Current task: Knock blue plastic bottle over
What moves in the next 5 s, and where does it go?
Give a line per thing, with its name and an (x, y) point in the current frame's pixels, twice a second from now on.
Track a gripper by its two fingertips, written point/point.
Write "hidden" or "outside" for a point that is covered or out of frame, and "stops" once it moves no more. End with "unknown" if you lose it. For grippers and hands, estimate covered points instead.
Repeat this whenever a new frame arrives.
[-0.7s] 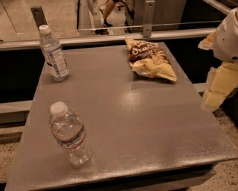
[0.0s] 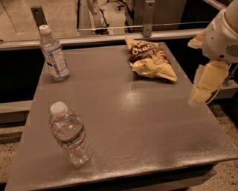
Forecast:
robot gripper with yellow fingers: (194, 104)/(189, 44) (164, 96)/(165, 40) (134, 87)/(141, 36) (114, 80)/(125, 32) (113, 79)/(125, 31) (99, 73)/(112, 27) (81, 68)/(98, 26) (62, 63)/(83, 27) (47, 62)/(70, 33) (36, 62)/(57, 41) (35, 57)/(49, 43)

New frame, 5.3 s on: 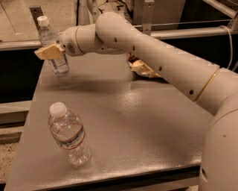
clear plastic bottle with blue and white label: (54, 48) (68, 43) (83, 37) (91, 48) (88, 62) (84, 73) (81, 77) (79, 79) (78, 76) (79, 75) (80, 73)
robot gripper with yellow fingers: (36, 54)/(47, 42) (52, 51)/(61, 39) (68, 48)/(74, 35) (77, 59)/(83, 45) (77, 73)/(81, 58) (76, 84)/(79, 68) (74, 90)/(77, 74) (73, 95)/(77, 72) (72, 100)/(78, 58) stops

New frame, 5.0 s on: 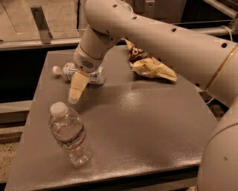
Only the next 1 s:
robot gripper with yellow fingers: (73, 101)/(80, 57) (85, 88)/(96, 44) (98, 76)/(113, 31)

